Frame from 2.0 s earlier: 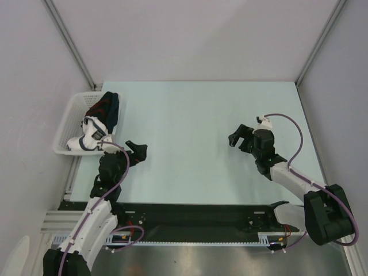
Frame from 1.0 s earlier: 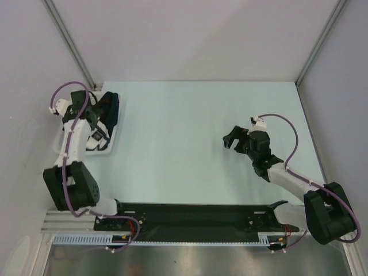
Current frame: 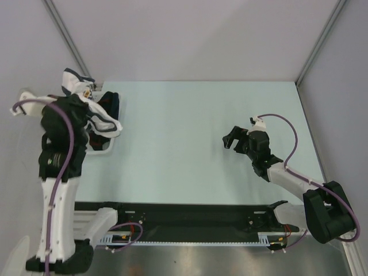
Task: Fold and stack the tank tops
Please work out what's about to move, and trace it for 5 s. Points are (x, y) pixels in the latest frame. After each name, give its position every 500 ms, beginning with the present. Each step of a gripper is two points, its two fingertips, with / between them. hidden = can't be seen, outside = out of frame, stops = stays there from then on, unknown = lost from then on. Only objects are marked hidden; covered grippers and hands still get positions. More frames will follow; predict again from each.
white tank top with navy trim: (89, 106) (127, 109) (183, 130) (184, 131) (184, 131) (209, 103) (247, 84) (205, 140) (200, 160) (200, 160) (206, 93)
robot's left gripper: (74, 96)/(74, 95) (111, 79)/(112, 79) (169, 118)/(190, 113) (147, 142)/(165, 136) (140, 151)/(157, 145) (134, 151)/(150, 143) (135, 149)/(151, 142) (137, 149)/(153, 142) (140, 148)/(157, 144) (144, 148)/(161, 146) (134, 147)/(152, 143)
robot's right gripper: (224, 138)/(239, 141) (224, 138)/(240, 141) (222, 138)/(236, 140) (189, 150)/(199, 149) (187, 144)/(189, 144) (157, 74)/(157, 74) (232, 115)/(232, 115) (206, 125)/(212, 125) (207, 143)/(215, 142) (205, 144)/(214, 142) (200, 65)/(200, 65)

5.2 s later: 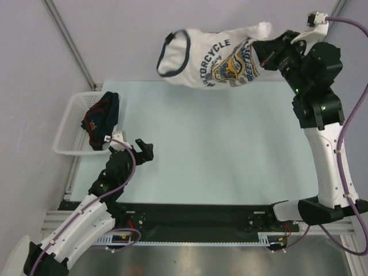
white tank top with navy trim: (210, 57) (182, 124) (182, 121) (207, 141) (207, 141) (207, 141) (209, 141) (211, 140) stops
robot's left gripper: (133, 148)/(151, 144) (131, 148)/(148, 143) (128, 148)/(146, 142) (133, 150)/(151, 145) (141, 153)/(158, 150) (142, 153)/(159, 150) (148, 155)/(166, 154) (156, 156)/(173, 157) (183, 153)/(194, 154) (194, 153)/(199, 153) (187, 142)/(187, 142)
robot's right gripper: (251, 44)/(251, 44) (172, 94)/(172, 94) (227, 101)/(239, 106) (228, 141)/(238, 142) (230, 175)/(242, 177) (231, 182)/(235, 183) (268, 140)/(268, 140) (285, 139)/(285, 139) (280, 140)/(280, 140) (278, 139)/(278, 139) (274, 138)/(274, 138)

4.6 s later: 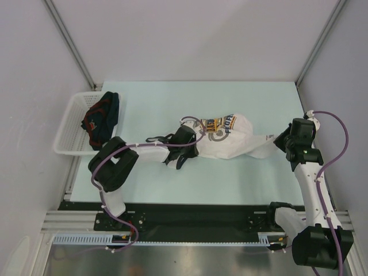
white tank top with navy trim: (214, 140) (210, 139) (209, 143) (210, 144) (208, 144) stops
robot's left gripper: (198, 153)/(198, 153) (181, 138)/(181, 138) (169, 153)/(169, 153) (183, 152)/(183, 152) (176, 139)/(176, 139) (173, 139)/(173, 139) (171, 138)/(171, 138) (171, 138)/(171, 138) (171, 138)/(171, 138) (172, 137)/(172, 137) (170, 138)/(177, 137)
robot's right gripper: (278, 139)/(278, 139) (268, 137)/(268, 137) (275, 141)/(275, 141) (273, 143)/(273, 143) (265, 139)/(266, 140) (259, 132)/(265, 137) (256, 134)/(263, 140) (258, 134)/(263, 140) (255, 135)/(259, 139) (260, 131)/(260, 131) (261, 129)/(261, 129)

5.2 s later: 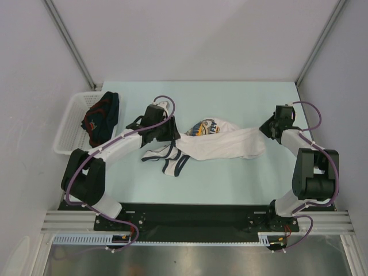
white tank top with navy trim: (206, 144) (206, 144) (207, 140) (202, 127) (194, 145) (189, 141) (184, 138) (188, 146) (208, 172) (205, 162) (207, 139)
robot's left gripper: (171, 137)/(179, 137) (176, 140)/(176, 140) (172, 128)/(172, 128) (153, 109)/(153, 109) (107, 113)/(107, 113) (153, 94)/(153, 94) (111, 82)/(111, 82) (88, 102)/(88, 102) (157, 112)/(157, 112) (174, 112)/(174, 112) (177, 102)/(177, 102)
robot's right gripper: (261, 129)/(261, 129) (261, 129)/(261, 129) (267, 124)/(267, 124) (285, 90)/(285, 90) (323, 105)/(323, 105) (292, 84)/(292, 84) (309, 71)/(309, 71) (328, 100)/(328, 100) (282, 104)/(282, 104) (267, 111)/(267, 111) (261, 96)/(261, 96)

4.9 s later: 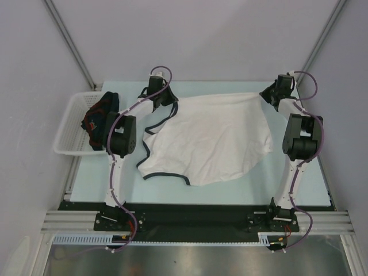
white tank top with navy trim: (207, 139) (207, 143) (207, 146) (207, 147) (207, 147) (207, 147) (207, 147) (207, 146) stops
robot's left gripper: (177, 100)/(177, 100) (176, 113)/(176, 113) (180, 124)/(180, 124) (178, 137)/(178, 137) (174, 142)/(180, 141) (161, 137)/(173, 134) (143, 150)/(157, 144) (142, 140)/(148, 137) (147, 115)/(147, 115) (138, 118)/(150, 111) (149, 117)/(164, 113)
robot's right gripper: (262, 94)/(262, 94) (262, 108)/(262, 108) (266, 108)/(266, 108) (265, 120)/(265, 120) (268, 120)/(270, 123) (270, 122)/(276, 129) (266, 133)/(274, 141) (269, 140)/(272, 142) (278, 150)/(278, 150) (278, 149)/(285, 158) (261, 139)/(267, 143)

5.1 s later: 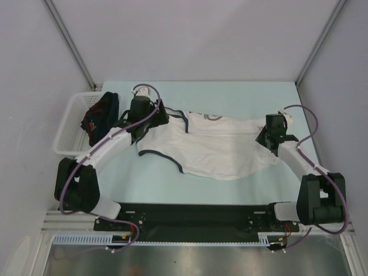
robot's left gripper: (152, 120)/(167, 116) (162, 145)/(178, 145) (165, 158)/(181, 159) (172, 168)/(186, 170) (178, 174)/(190, 175) (187, 170)/(187, 170) (182, 173)/(182, 173) (182, 178)/(182, 178) (185, 163)/(185, 163) (184, 149)/(184, 149) (183, 144)/(183, 144)
robot's right gripper: (260, 139)/(266, 142) (254, 145)/(263, 149) (261, 149)/(262, 149) (282, 160)/(282, 160) (278, 174)/(278, 174) (280, 176)/(280, 176) (282, 180)/(282, 180) (282, 183)/(282, 183) (285, 162)/(285, 162) (281, 147)/(281, 147) (278, 141)/(278, 141)

